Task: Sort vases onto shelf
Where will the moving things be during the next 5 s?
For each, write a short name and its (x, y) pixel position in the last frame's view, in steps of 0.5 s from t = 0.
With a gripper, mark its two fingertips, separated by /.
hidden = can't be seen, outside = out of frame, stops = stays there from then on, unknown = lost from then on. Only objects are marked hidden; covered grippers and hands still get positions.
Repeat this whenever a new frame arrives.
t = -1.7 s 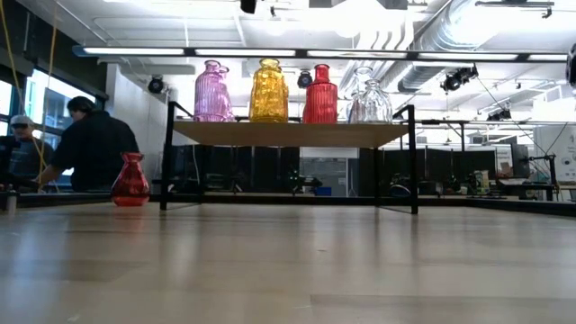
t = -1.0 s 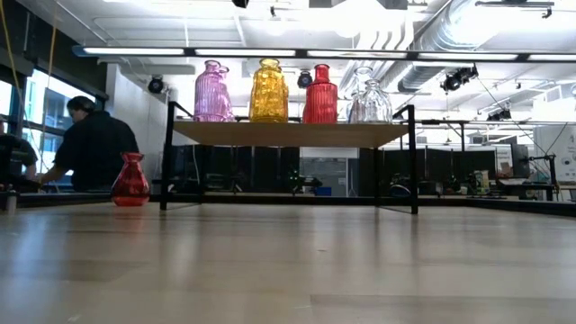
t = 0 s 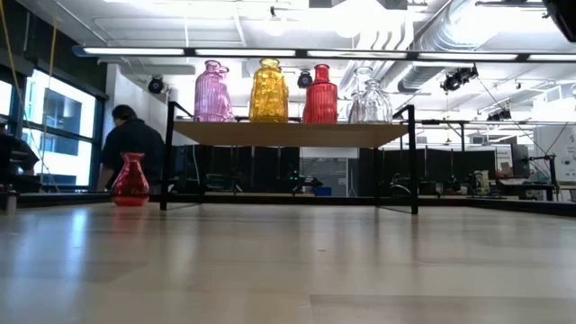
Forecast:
purple bulbous glass vase: hidden hidden hidden (423, 15) (363, 5) hidden hidden hidden (284, 2) hidden (187, 9)

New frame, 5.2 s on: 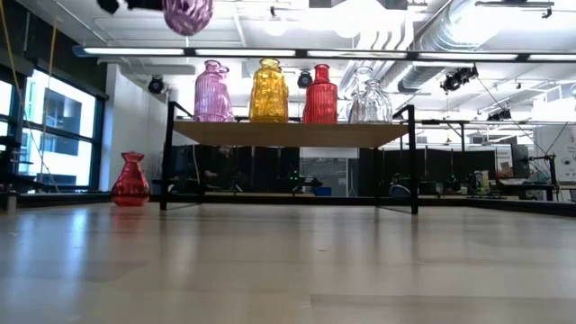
purple bulbous glass vase: (187, 9) (191, 35) (194, 60) (197, 86) (200, 89) (203, 93) (203, 94) stops
robot's left gripper: (194, 12)/outside (185, 41)/(208, 25) (193, 68)/(219, 58) (193, 83)/(219, 76) (192, 87)/(218, 80) (194, 97)/(220, 90) (194, 100)/(220, 93) (194, 100)/(221, 94) (197, 111)/(227, 106) stops

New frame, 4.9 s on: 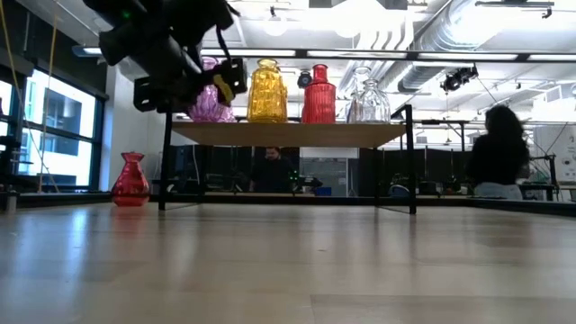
robot's left gripper: (200, 110)/(231, 105) (199, 106)/(230, 101) (197, 97)/(228, 92) (193, 87)/(223, 81) (191, 80)/(221, 73) (196, 79)/(225, 72) (202, 68)/(231, 61) (193, 30)/(221, 22) outside outside outside

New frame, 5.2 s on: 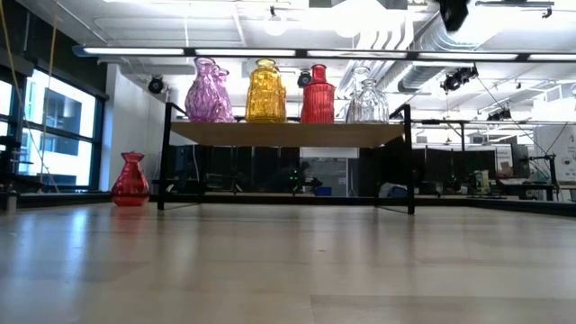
robot's right gripper: outside (448, 11)/(437, 28) (475, 26)/(460, 42) (477, 47)/(462, 62) stops

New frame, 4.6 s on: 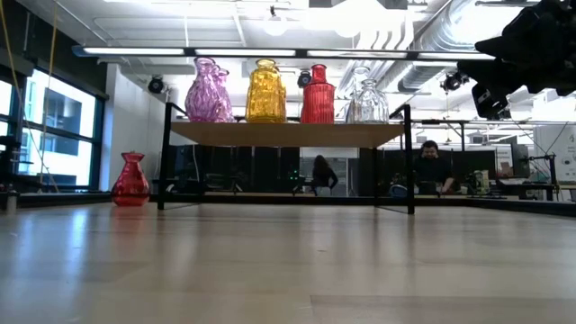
red bulbous glass vase: (131, 181) (131, 181) (131, 181) (131, 181) (131, 181) (130, 181) (129, 181) (129, 181) (127, 181) (126, 180) (122, 166)
robot's left gripper: outside outside (150, 28)/(160, 9) (132, 75)/(146, 69) (131, 111)/(143, 108) (130, 138)/(144, 135) (134, 155)/(149, 152) (133, 167)/(145, 166) (129, 164)/(137, 165) (130, 164)/(132, 165) (121, 156)/(122, 156)

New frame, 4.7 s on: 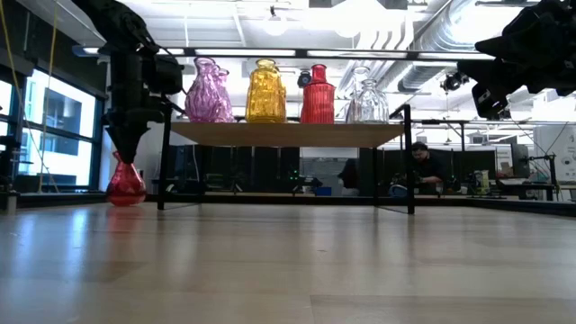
red bulbous glass vase: (126, 180) (119, 156) (112, 132) (109, 104) (130, 62) (182, 18) (236, 11) (282, 5) (320, 4) (345, 18) (354, 40)
robot's left gripper: (128, 163)/(129, 163) (114, 151)/(114, 152) (95, 126)/(95, 125) (105, 84)/(105, 83) (115, 41)/(115, 39) outside outside outside outside (323, 0)/outside (330, 18)/(331, 16)
robot's right gripper: (474, 50)/(460, 65) (474, 50)/(460, 65) (474, 49)/(460, 65) (474, 50)/(460, 65) (474, 50)/(460, 65) (474, 50)/(460, 65) (474, 49)/(460, 65) (473, 50)/(459, 66) (471, 51)/(456, 69) (497, 37)/(455, 79) (466, 43)/(442, 85)

